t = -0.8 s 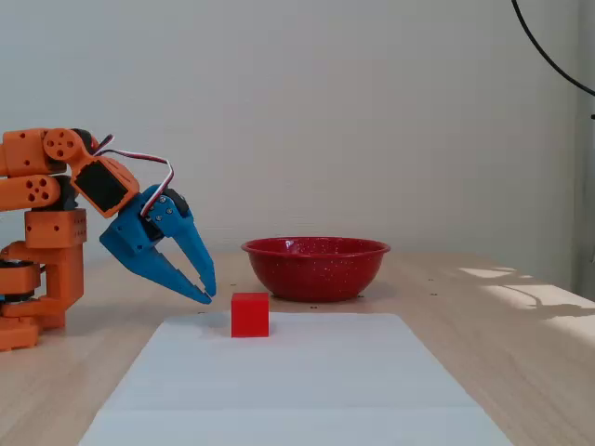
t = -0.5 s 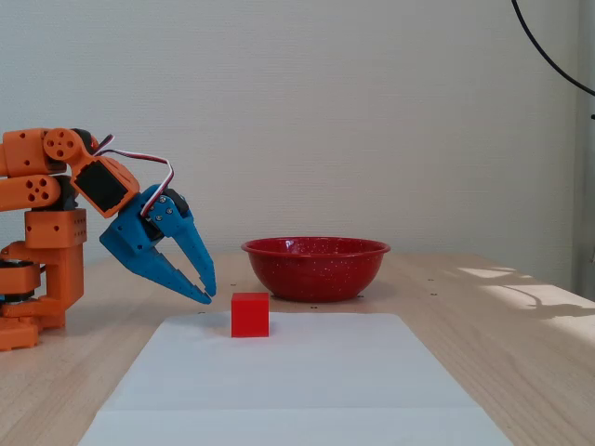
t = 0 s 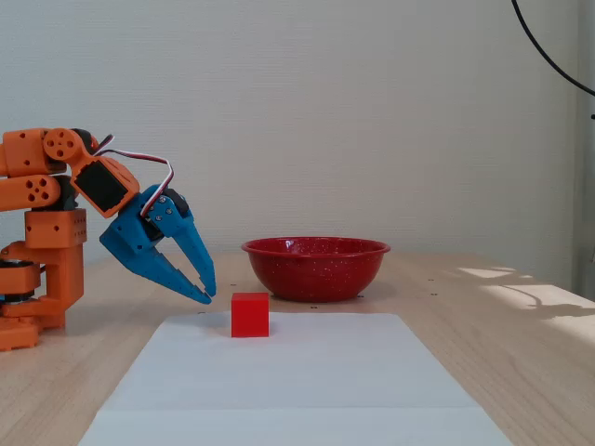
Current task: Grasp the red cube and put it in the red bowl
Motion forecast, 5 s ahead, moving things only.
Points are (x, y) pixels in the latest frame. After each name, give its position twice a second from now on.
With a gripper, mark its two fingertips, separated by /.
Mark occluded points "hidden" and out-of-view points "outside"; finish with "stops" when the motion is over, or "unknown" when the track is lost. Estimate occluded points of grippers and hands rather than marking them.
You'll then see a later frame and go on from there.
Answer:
red cube: (250, 315) (250, 315) (250, 315) (250, 315) (250, 315) (250, 315) (250, 315) (250, 315) (250, 315) (248, 315) (230, 310)
blue robot gripper: (208, 302)/(213, 295) (177, 306)/(183, 298) (184, 259)/(191, 253) (186, 258)/(224, 250) (173, 281)/(277, 249) (193, 299)/(303, 263) (213, 317)/(328, 277) (215, 327)/(328, 292) (217, 333)/(319, 309) (221, 333)/(290, 325) (209, 326)/(253, 330)

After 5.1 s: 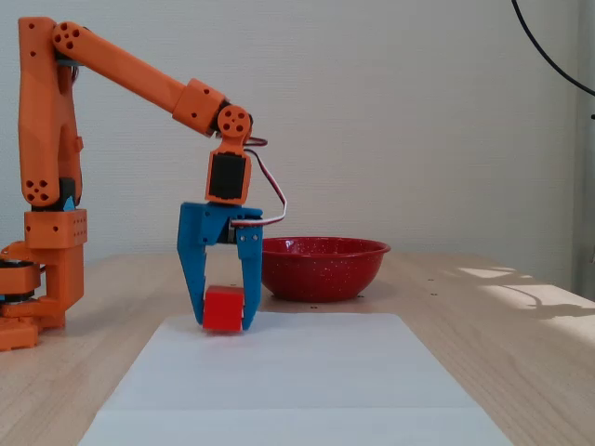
red cube: (223, 308) (258, 215) (295, 164) (304, 173) hidden hidden hidden hidden hidden hidden hidden
blue robot gripper: (201, 323)/(245, 329) (238, 231)/(284, 232) (283, 184)/(319, 172) (294, 203)/(326, 185) (287, 242)/(324, 220) (277, 215)/(292, 207) (232, 183)/(241, 176) (225, 191)/(230, 183) (243, 224)/(245, 216) (242, 269)/(244, 260) (208, 303)/(213, 295)

